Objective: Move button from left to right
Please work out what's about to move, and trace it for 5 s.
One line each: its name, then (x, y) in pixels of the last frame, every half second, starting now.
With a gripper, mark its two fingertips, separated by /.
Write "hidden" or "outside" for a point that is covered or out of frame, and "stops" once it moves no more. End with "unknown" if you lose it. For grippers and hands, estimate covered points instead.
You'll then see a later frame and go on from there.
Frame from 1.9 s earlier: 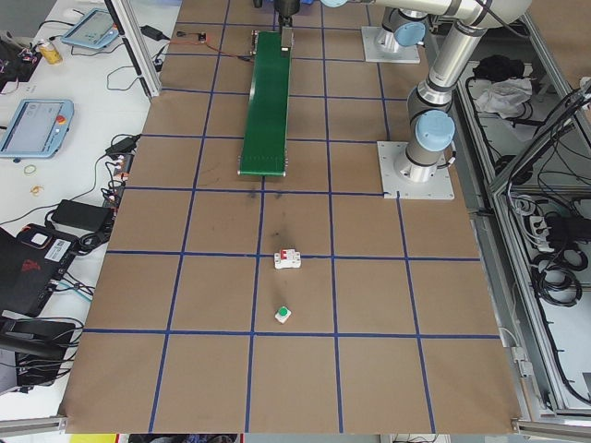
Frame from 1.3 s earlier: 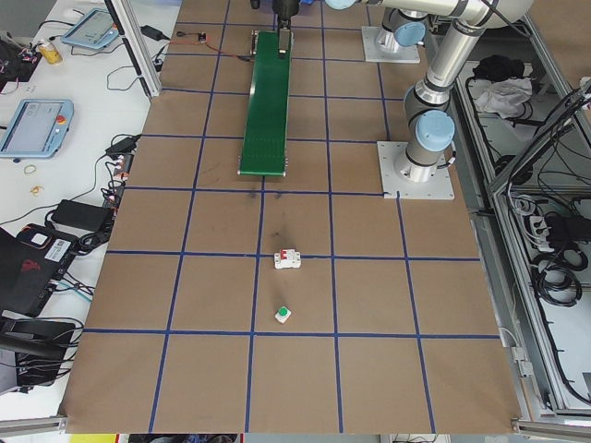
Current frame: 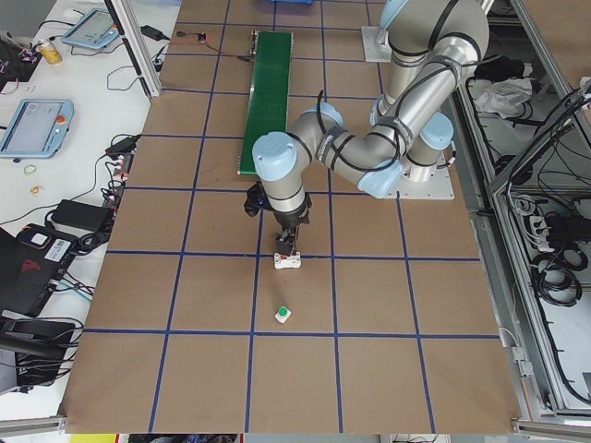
white push button with green cap: (283, 315) (283, 315) (283, 315) (283, 315) (283, 315) (282, 315) (282, 315) (280, 302) (274, 271) (256, 219) (251, 181)
robot gripper: (284, 258)/(289, 247) (277, 281)/(288, 270) (270, 304)/(288, 293) (264, 322)/(287, 309) (262, 328)/(287, 312) (264, 326)/(286, 312) (266, 324)/(286, 313) (266, 309)/(284, 299) (263, 274)/(280, 267) (247, 218)/(262, 215) (244, 177)/(256, 175)

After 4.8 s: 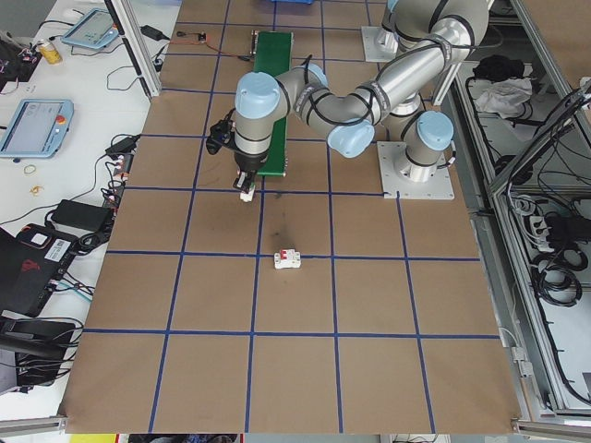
white push button with green cap: (247, 193) (255, 169) (264, 144) (267, 134) (267, 135) (266, 136) (266, 134) (266, 132) (266, 128) (267, 115) (269, 102)
robot gripper: (239, 189)/(252, 188) (248, 164)/(261, 162) (257, 139)/(270, 136) (261, 128)/(273, 126) (260, 129)/(273, 127) (260, 129)/(272, 129) (257, 131)/(274, 131) (254, 132)/(276, 132) (253, 130)/(278, 129) (256, 112)/(278, 106) (260, 93)/(279, 83)

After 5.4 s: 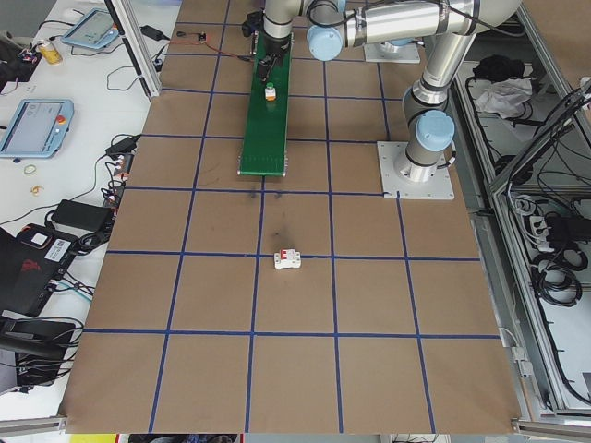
white push button with green cap: (270, 92) (271, 81) (272, 70) (274, 59) (275, 50) hidden hidden hidden hidden hidden hidden
robot gripper: (262, 80)/(279, 66) (266, 69)/(276, 57) (270, 58)/(274, 47) (272, 49)/(274, 40) (270, 46)/(278, 36) (273, 42)/(279, 33) (278, 38)/(279, 29) stops

